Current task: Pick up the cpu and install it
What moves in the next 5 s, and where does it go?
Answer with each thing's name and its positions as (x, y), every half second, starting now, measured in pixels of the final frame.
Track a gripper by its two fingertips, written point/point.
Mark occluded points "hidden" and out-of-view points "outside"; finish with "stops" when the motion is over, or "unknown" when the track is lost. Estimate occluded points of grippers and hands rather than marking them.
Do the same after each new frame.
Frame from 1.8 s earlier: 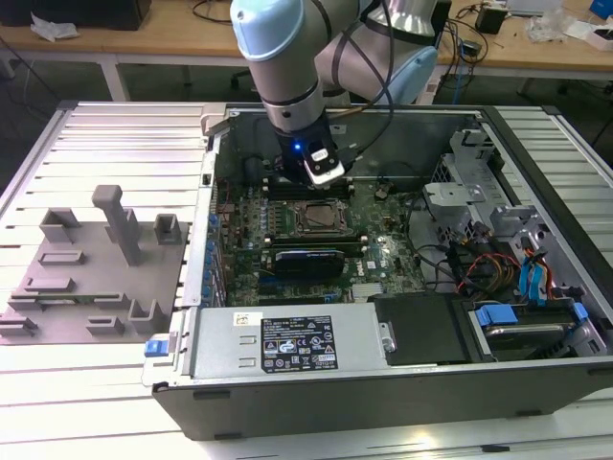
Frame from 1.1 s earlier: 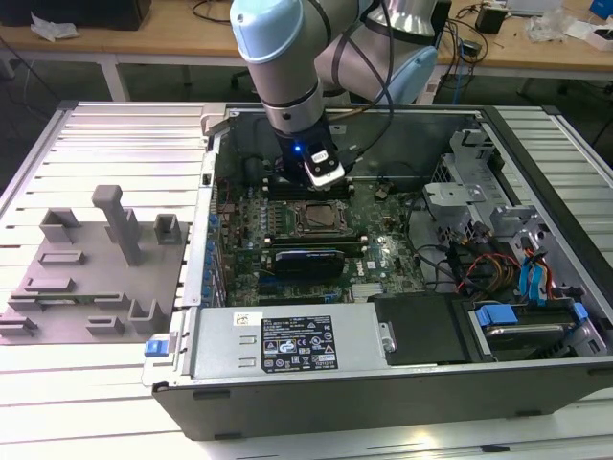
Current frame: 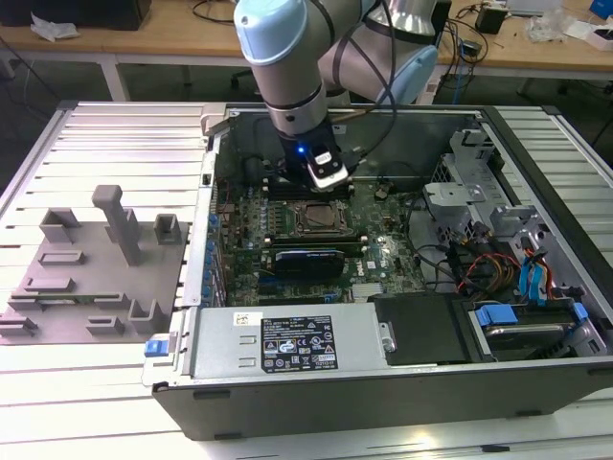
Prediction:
gripper: (326, 200)/(326, 200) (327, 200)/(327, 200) (327, 200)/(327, 200) (328, 199)/(328, 199) (328, 199)/(328, 199) (329, 195)/(328, 195) (327, 198)/(326, 198) (323, 202)/(323, 202) (320, 208)/(320, 208) (319, 212)/(319, 212) (321, 214)/(321, 214)

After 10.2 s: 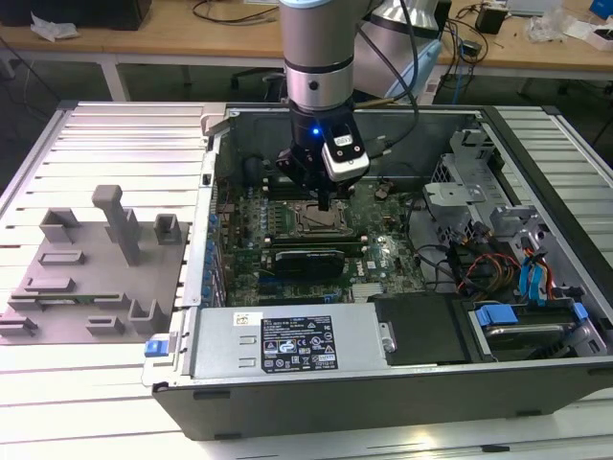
gripper: (324, 208)/(324, 208) (325, 210)/(324, 210) (325, 213)/(325, 213) (325, 216)/(325, 216) (326, 218)/(325, 218) (326, 221)/(326, 221) (325, 222)/(325, 222) (321, 223)/(320, 223) (319, 225)/(319, 225) stops

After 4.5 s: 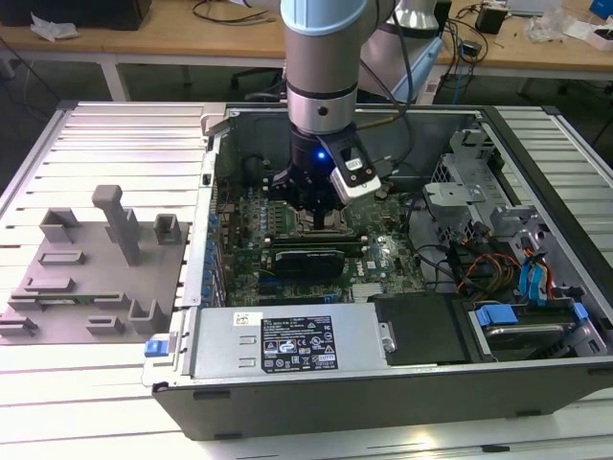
gripper: (319, 227)/(318, 227) (317, 228)/(316, 228) (314, 228)/(314, 228) (310, 229)/(309, 229) (308, 230)/(307, 230) (306, 230)/(306, 230) (302, 230)/(301, 230) (295, 231)/(294, 231) (293, 231)/(292, 231) (297, 233)/(297, 233) (298, 233)/(298, 233)

